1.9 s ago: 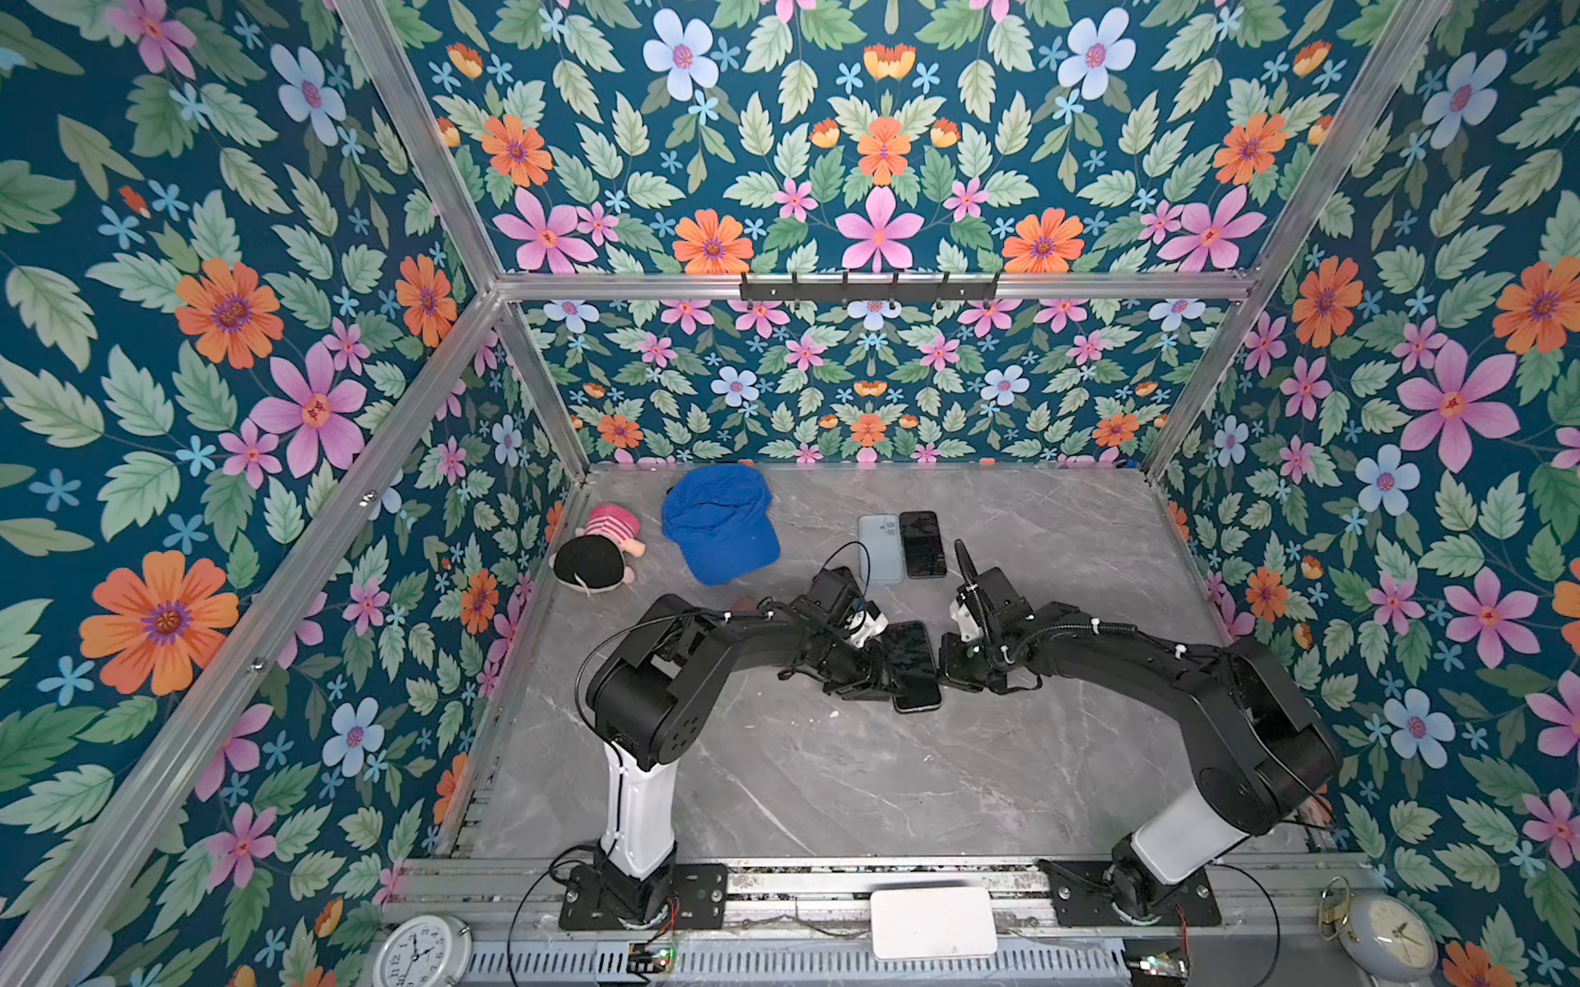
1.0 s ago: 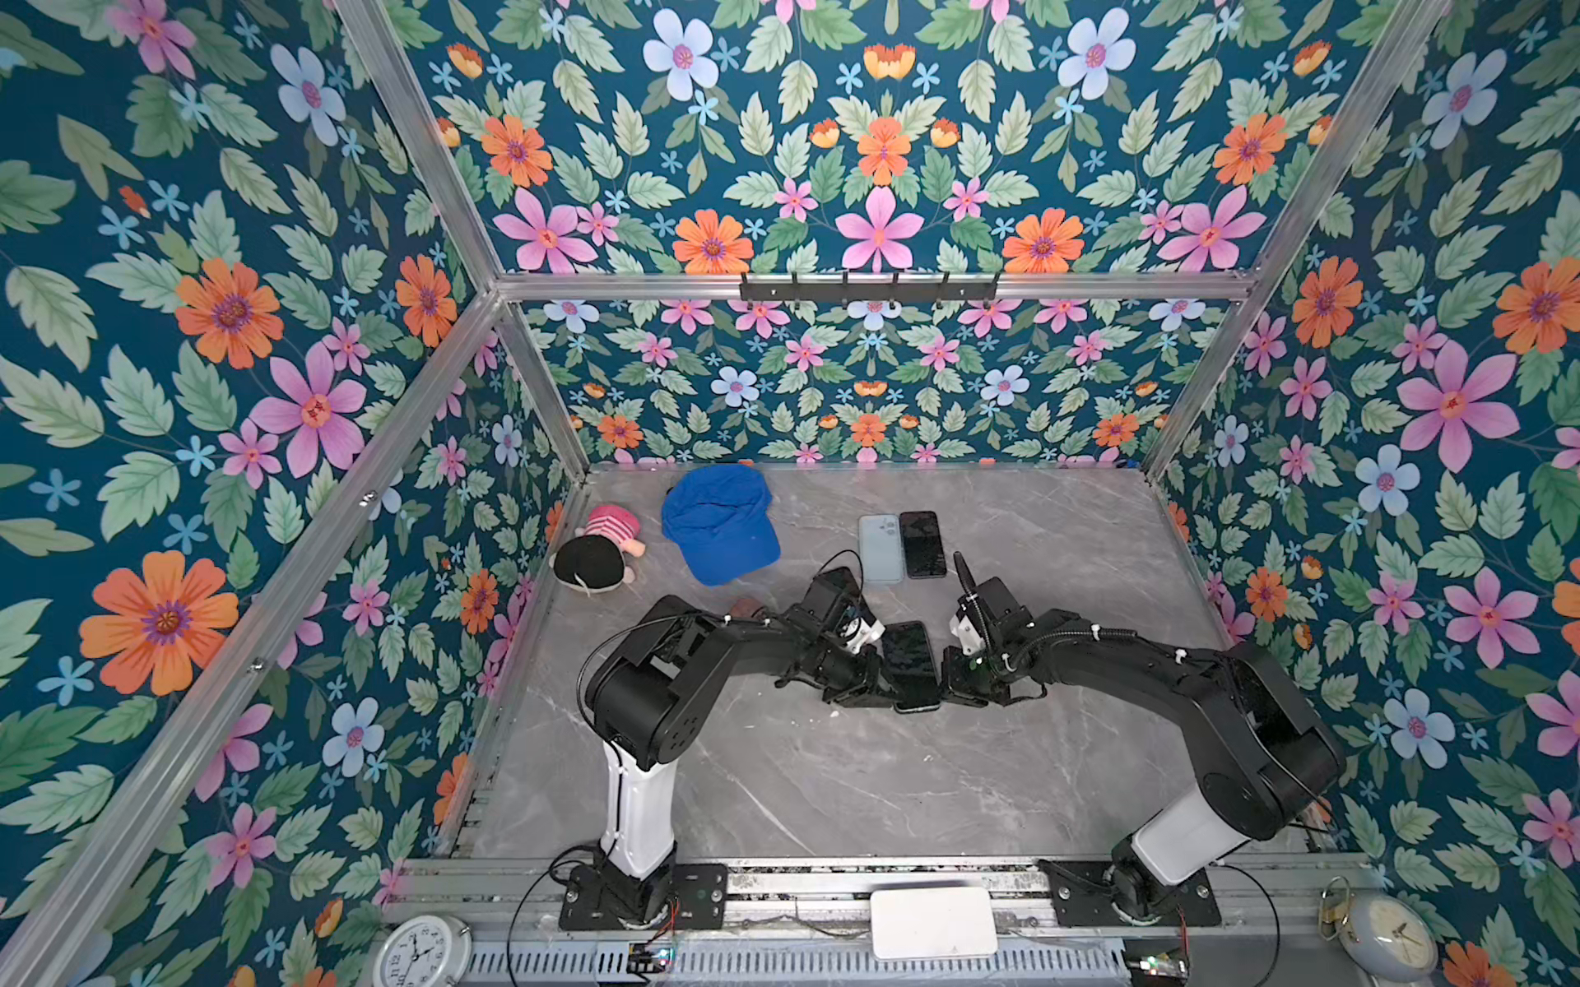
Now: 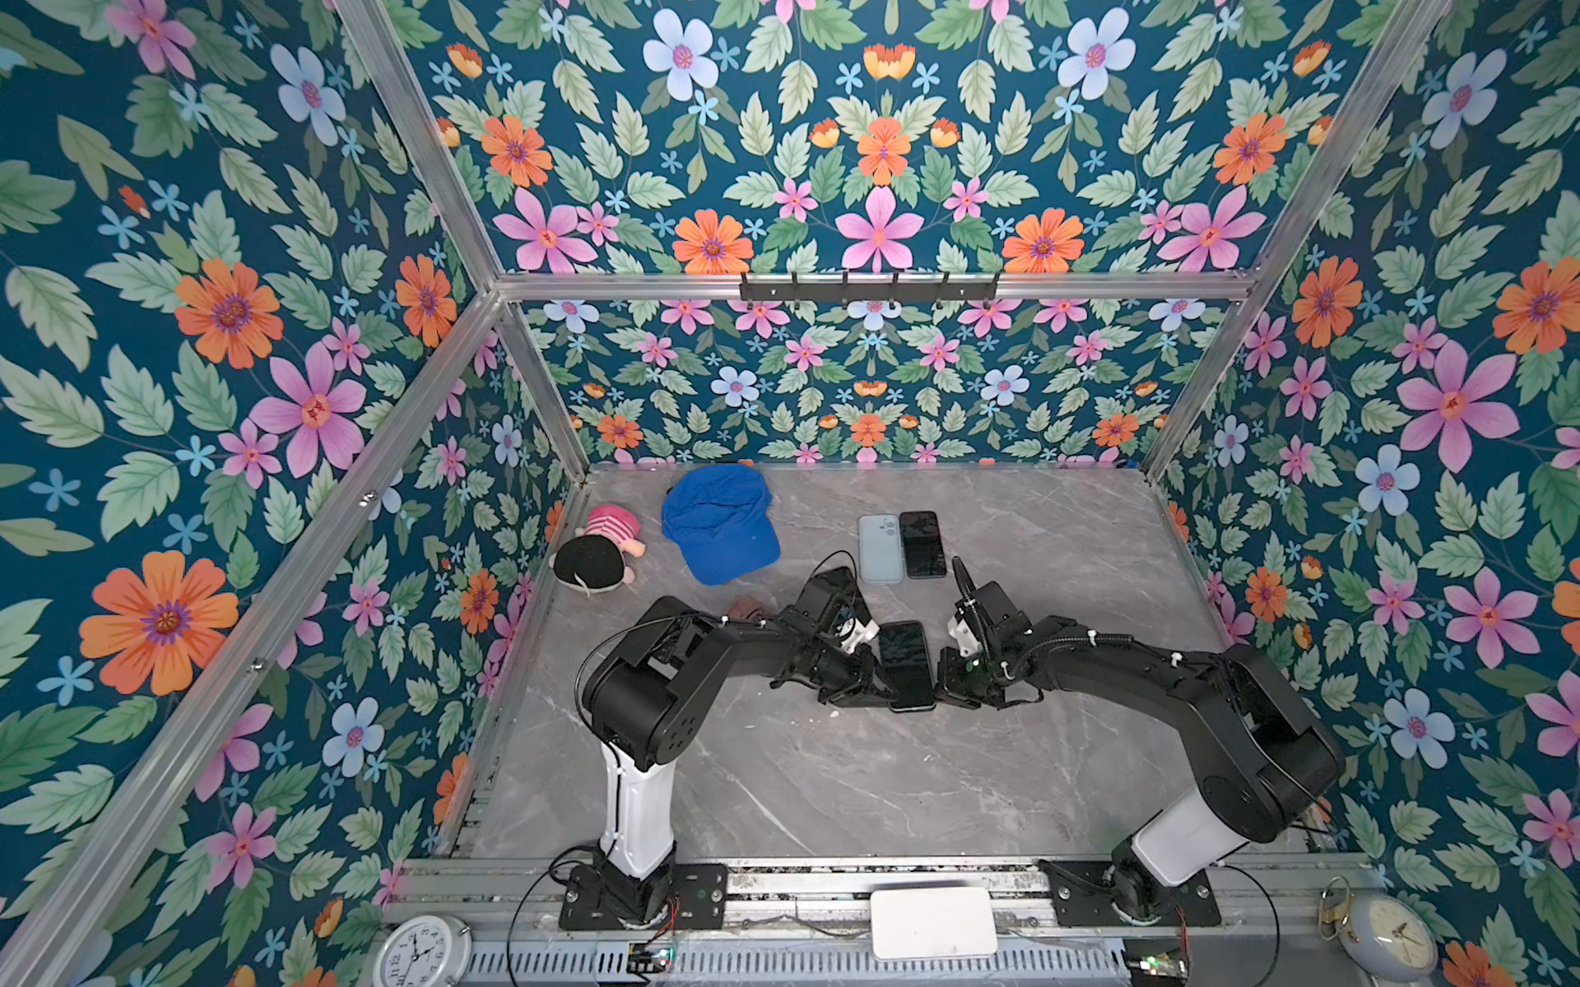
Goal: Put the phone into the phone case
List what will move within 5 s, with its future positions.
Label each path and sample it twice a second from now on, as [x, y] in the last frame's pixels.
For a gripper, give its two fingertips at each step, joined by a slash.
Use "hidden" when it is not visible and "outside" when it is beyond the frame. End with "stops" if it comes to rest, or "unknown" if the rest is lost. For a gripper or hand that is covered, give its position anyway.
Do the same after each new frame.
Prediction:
black phone in dark case: [906, 666] [899, 664] [901, 662] [905, 667] [904, 669] [929, 652] [963, 629] [997, 606] [1037, 559] stops
robot's left gripper: [892, 704]/[901, 700] [892, 703]/[901, 700] [893, 698]/[896, 697] [894, 709]/[905, 705] [859, 694]/[884, 685] [816, 681]/[855, 668] [813, 677]/[854, 664] [819, 654]/[857, 642] [833, 629]/[870, 618] [837, 626]/[873, 613] [843, 606]/[878, 594]
robot's right gripper: [932, 704]/[932, 704] [921, 702]/[922, 702] [937, 692]/[941, 694] [934, 684]/[947, 688] [900, 666]/[953, 676] [881, 668]/[937, 669] [895, 674]/[936, 674] [974, 611]/[1015, 616] [1021, 554]/[1058, 556] [1025, 553]/[1062, 552] [1025, 539]/[1068, 539]

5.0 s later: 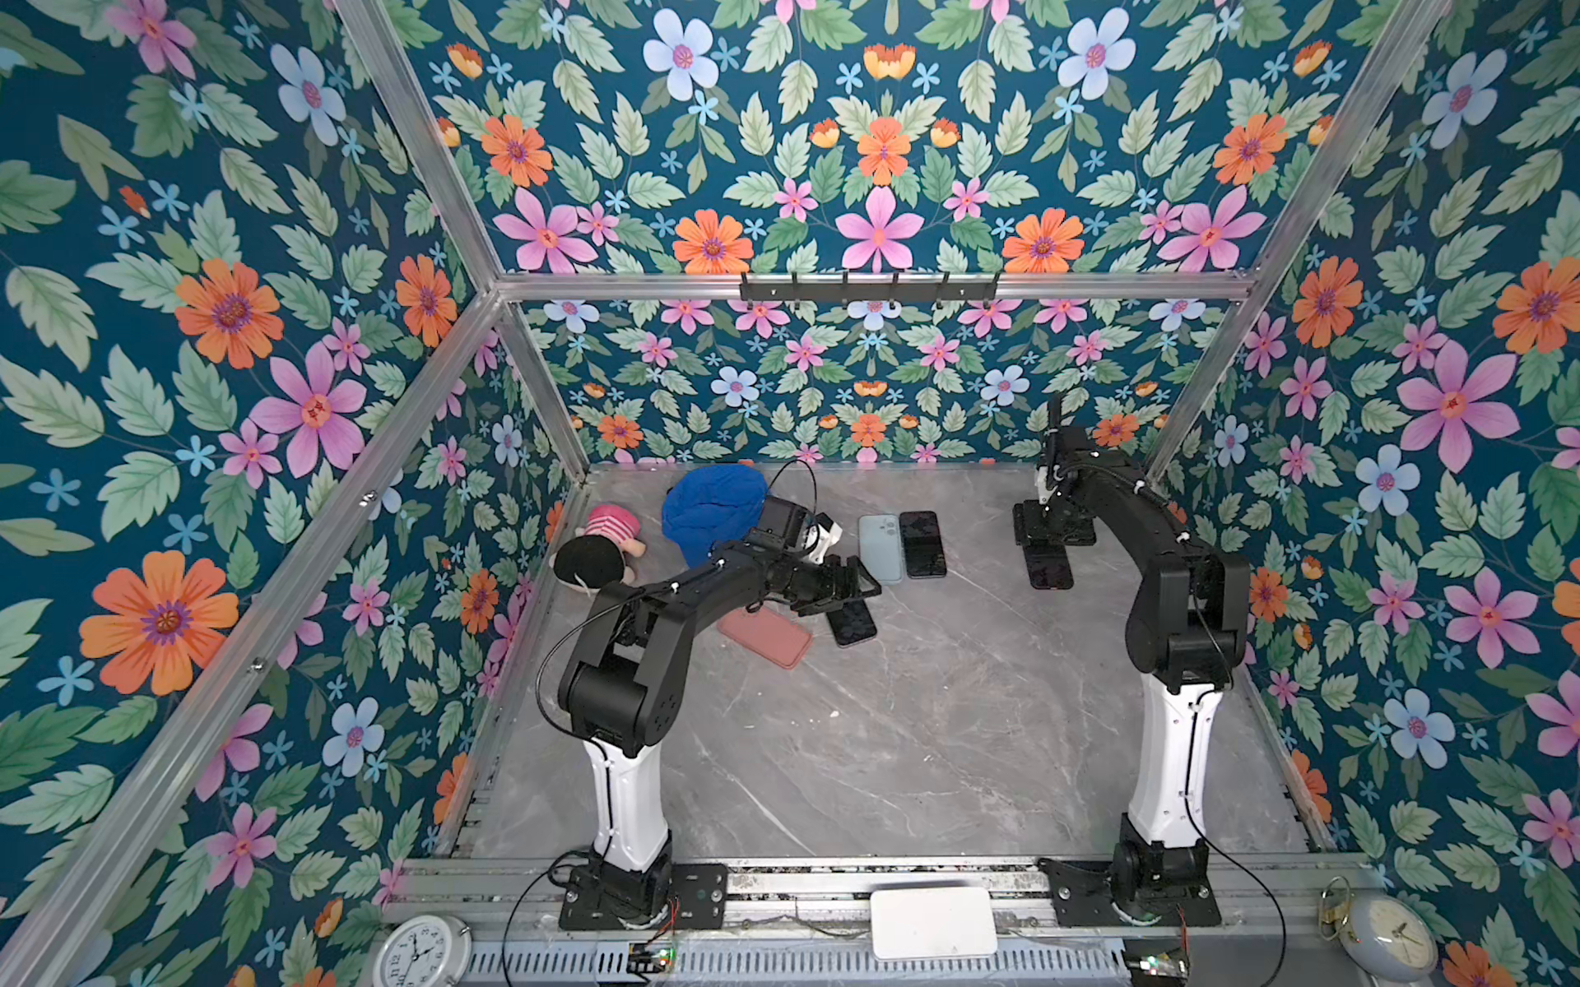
black phone: [921, 543] [921, 543] [921, 543] [923, 543] [925, 546] [936, 570] [946, 591] [952, 602] [963, 618] stops
robot's left gripper: [844, 601]/[879, 589] [841, 578]/[873, 566] [831, 573]/[863, 560] [829, 579]/[862, 567] [830, 574]/[862, 562] [850, 534]/[874, 528] [855, 536]/[873, 534] [867, 542]/[877, 541] [878, 573]/[880, 573] [886, 588]/[886, 588] [889, 630]/[889, 630]
robot's right gripper: [1021, 542]/[1064, 542] [943, 563]/[984, 561] [909, 553]/[949, 550] [909, 560]/[948, 556] [908, 552]/[942, 550] [921, 581]/[957, 580] [931, 599]/[968, 599] [934, 607]/[972, 607] [947, 628]/[985, 628] stops

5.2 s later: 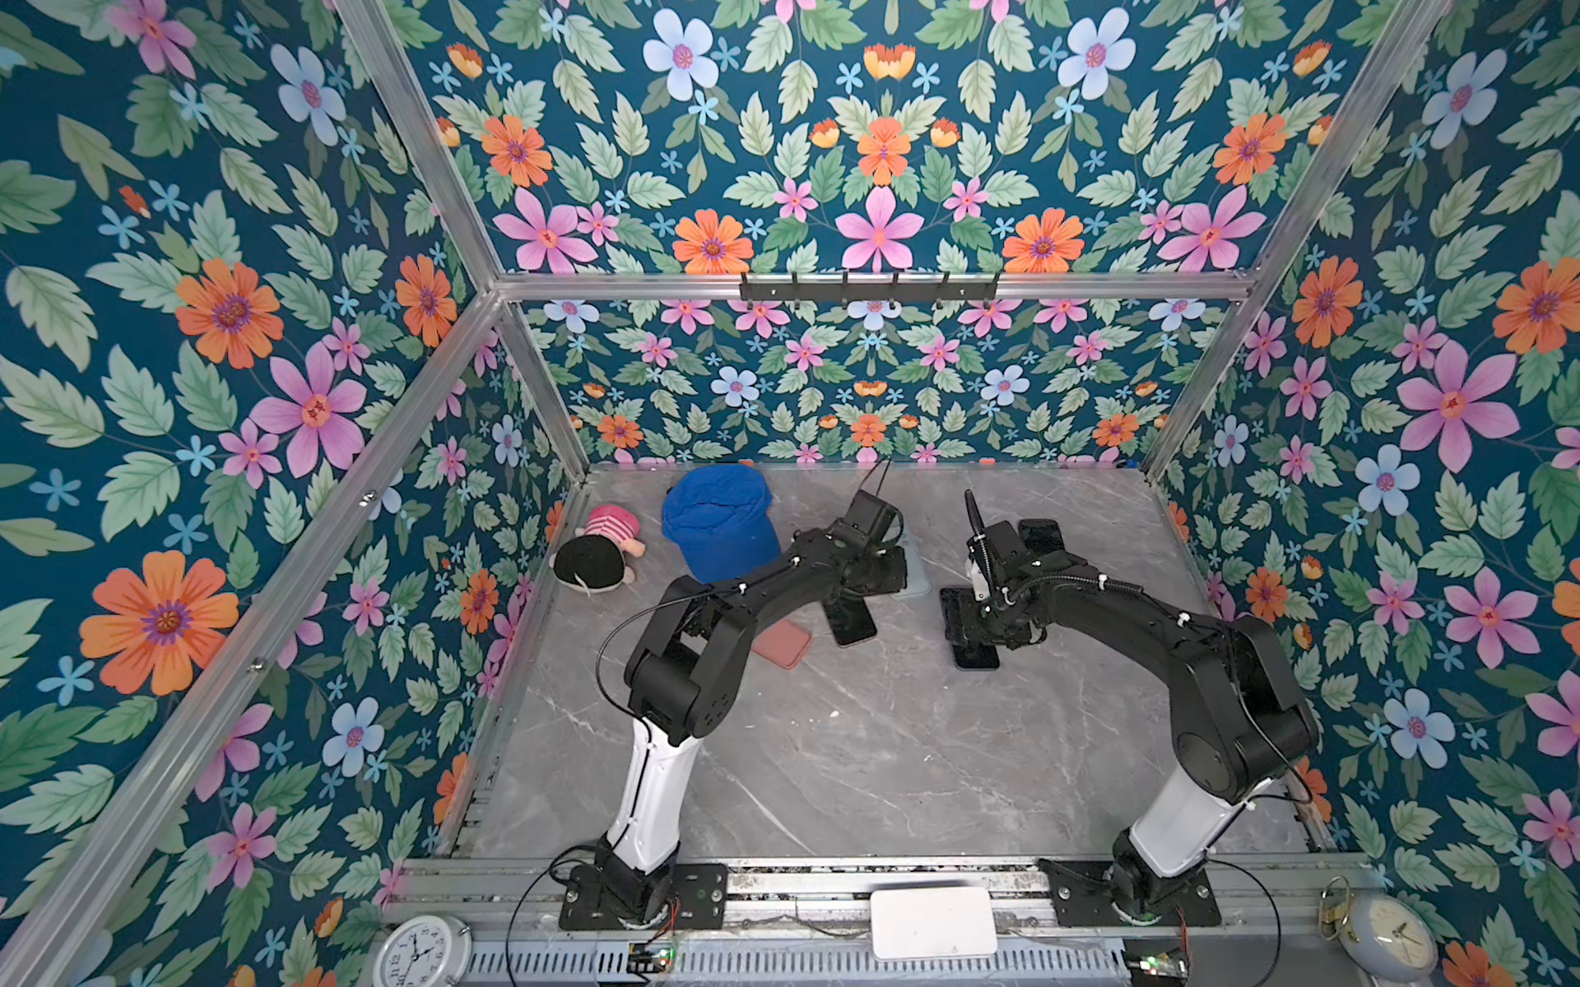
black phone: [970, 627] [964, 605] [959, 584] [953, 563] [955, 592] [964, 623] [964, 652] [946, 673] [928, 676] stops
light blue phone case: [904, 565] [904, 566] [905, 567] [906, 568] [913, 607] [918, 646] [920, 669] [920, 670] [923, 671] hidden hidden
robot's left gripper: [890, 578]/[899, 577] [868, 517]/[886, 515] [870, 502]/[887, 500] [892, 526]/[900, 525] [899, 561]/[906, 560] [906, 615]/[914, 615] [892, 614]/[903, 613] [854, 608]/[876, 602] [848, 615]/[872, 608] stops
robot's right gripper: [950, 635]/[988, 636] [947, 582]/[983, 583] [944, 566]/[979, 566] [939, 571]/[973, 569] [940, 599]/[976, 596] [944, 637]/[981, 633] [956, 657]/[994, 650] [918, 688]/[957, 678] stops

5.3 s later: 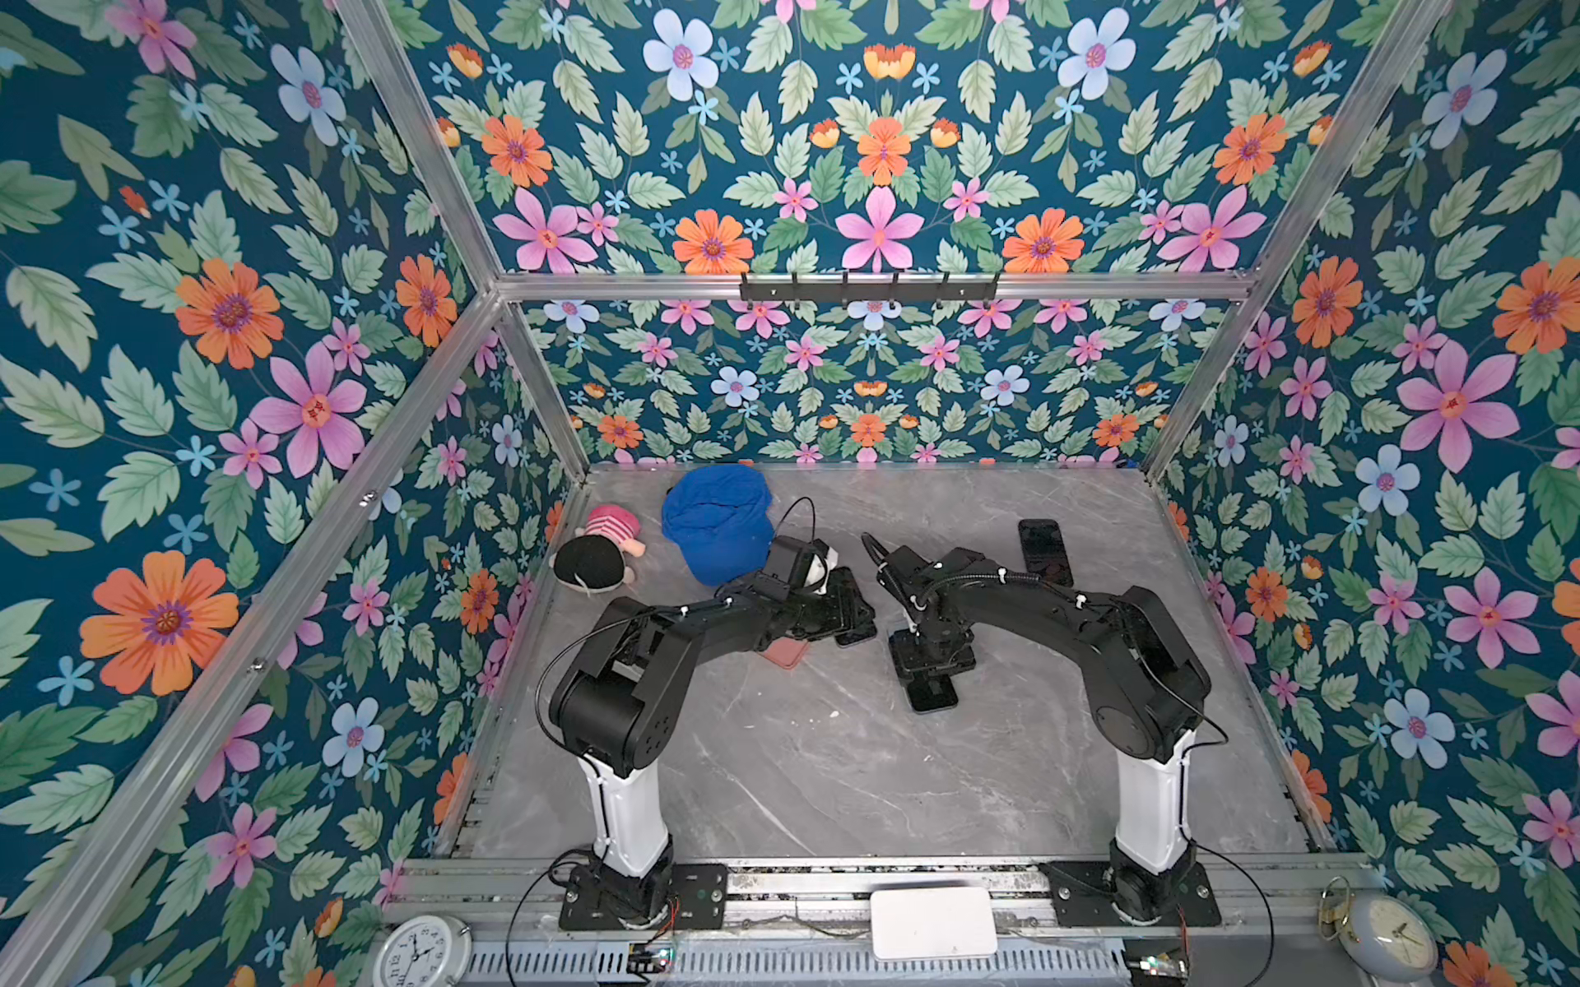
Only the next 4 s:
black phone: [923, 669] [920, 662] [920, 661] [918, 680] [907, 697] [904, 700] [914, 707] [934, 722] [938, 727]
light blue phone case: hidden hidden hidden [914, 675] [901, 690] [899, 695] [909, 700] [929, 717] [929, 721]
robot's left gripper: [848, 621]/[872, 613] [852, 622]/[877, 615] [854, 620]/[878, 613] [847, 619]/[871, 613] [842, 646]/[866, 641] [844, 663]/[869, 659] [855, 676]/[873, 674] [874, 709]/[889, 709] [872, 701]/[888, 699]
robot's right gripper: [906, 681]/[945, 673] [904, 673]/[943, 666] [902, 664]/[940, 657] [909, 696]/[945, 682] [895, 715]/[924, 691] [890, 716]/[921, 686] [904, 690]/[941, 671] [967, 721]/[994, 735] [972, 736]/[994, 751]

